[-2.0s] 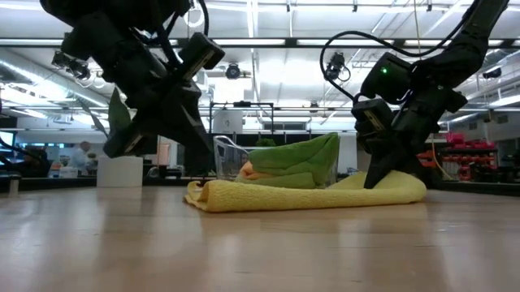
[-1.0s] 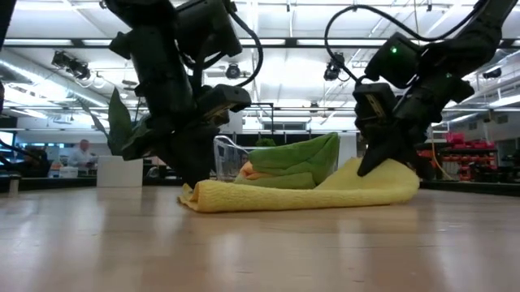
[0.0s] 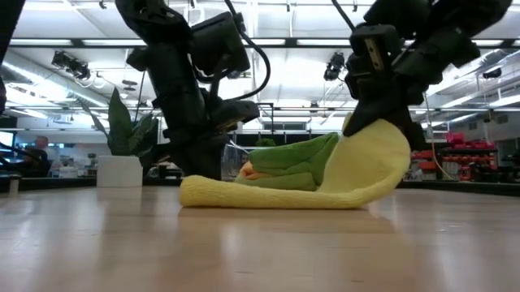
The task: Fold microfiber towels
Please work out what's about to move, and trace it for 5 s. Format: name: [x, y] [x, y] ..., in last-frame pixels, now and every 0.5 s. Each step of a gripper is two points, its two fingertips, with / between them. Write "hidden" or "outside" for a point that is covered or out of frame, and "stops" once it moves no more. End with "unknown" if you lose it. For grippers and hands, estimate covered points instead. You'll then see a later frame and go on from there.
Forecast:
yellow microfiber towel: [310, 180] [298, 177] [292, 177] [289, 181] [264, 184] [244, 184] [235, 184] [231, 186] [227, 187] stops
robot's left gripper: [207, 208]/[208, 207] [228, 199]/[229, 199] [227, 180]/[229, 180] [215, 121]/[218, 120] [212, 92]/[213, 91] [207, 84]/[208, 84] [202, 80]/[202, 79] [191, 89]/[192, 88] [168, 122]/[174, 121] [161, 123]/[162, 123] [139, 132]/[149, 131]
robot's right gripper: [349, 137]/[349, 137] [314, 125]/[314, 125] [292, 135]/[292, 135] [292, 149]/[292, 149] [254, 161]/[254, 161] [236, 166]/[239, 169] [223, 148]/[231, 160] [275, 146]/[282, 155] [338, 100]/[344, 118] [343, 121]/[351, 138] [322, 143]/[334, 164]

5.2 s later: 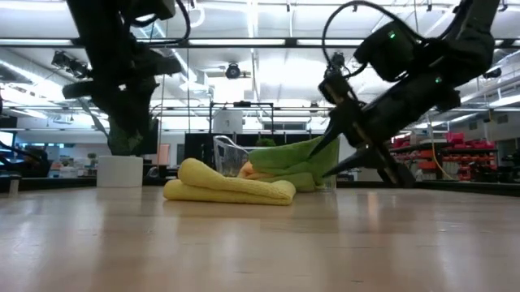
yellow microfiber towel: [227, 187] [224, 188] [222, 188] [220, 188] [220, 188] [212, 188] [197, 188] [198, 188] [198, 188] [201, 187] [214, 183]
robot's left gripper: [135, 137]/[145, 136] [134, 162]/[146, 159] [143, 165]/[154, 161] [166, 161]/[178, 154] [169, 162]/[181, 154] [164, 184]/[179, 176] [163, 198]/[179, 191] [166, 198]/[181, 191] [185, 191]/[196, 183] [177, 217]/[186, 211] [183, 214]/[192, 209]
robot's right gripper: [310, 154]/[323, 173] [270, 171]/[284, 190] [296, 184]/[312, 200] [292, 183]/[309, 200] [284, 176]/[300, 194] [269, 179]/[285, 197] [222, 185]/[239, 205] [243, 191]/[262, 209] [246, 192]/[259, 205] [255, 202]/[262, 207] [257, 202]/[264, 208]

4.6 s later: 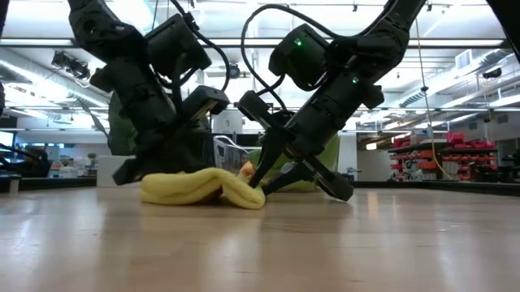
yellow microfiber towel: [202, 187] [216, 183] [230, 178] [245, 173] [254, 142] [263, 118] [264, 119] [266, 139] [267, 148] stops
robot's left gripper: [183, 215]/[192, 209] [184, 214]/[191, 209] [202, 204]/[203, 204] [235, 160]/[235, 159] [245, 133]/[246, 132] [255, 103]/[256, 102] [252, 100]/[253, 100] [258, 131]/[258, 131] [256, 147]/[257, 146] [251, 147]/[257, 143] [246, 131]/[256, 124]
robot's right gripper: [255, 201]/[261, 207] [257, 200]/[264, 205] [279, 189]/[280, 190] [280, 166]/[280, 166] [286, 131]/[286, 131] [291, 104]/[291, 104] [292, 100]/[292, 100] [297, 133]/[297, 133] [300, 140]/[301, 141] [307, 143]/[315, 147] [297, 135]/[308, 141]

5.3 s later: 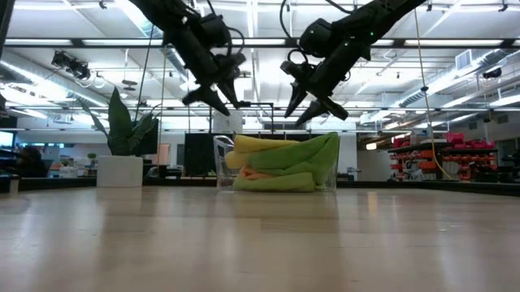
robot's left gripper: [232, 117]/[241, 110] [227, 88]/[233, 80] [234, 76]/[240, 67] [236, 68]/[242, 59] [236, 64]/[242, 57] outside outside outside outside outside outside
robot's right gripper: [286, 119]/[296, 127] [285, 121]/[285, 122] [284, 138]/[284, 139] [278, 149]/[278, 149] [289, 78]/[290, 79] outside outside outside outside outside outside

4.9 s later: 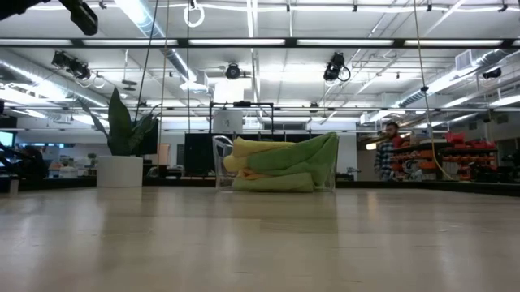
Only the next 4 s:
robot's left gripper: outside outside outside outside [121, 30]/[111, 17] [121, 62]/[112, 51] stops
robot's right gripper: outside outside outside outside outside [436, 64]/[433, 66] [437, 76]/[435, 77] stops

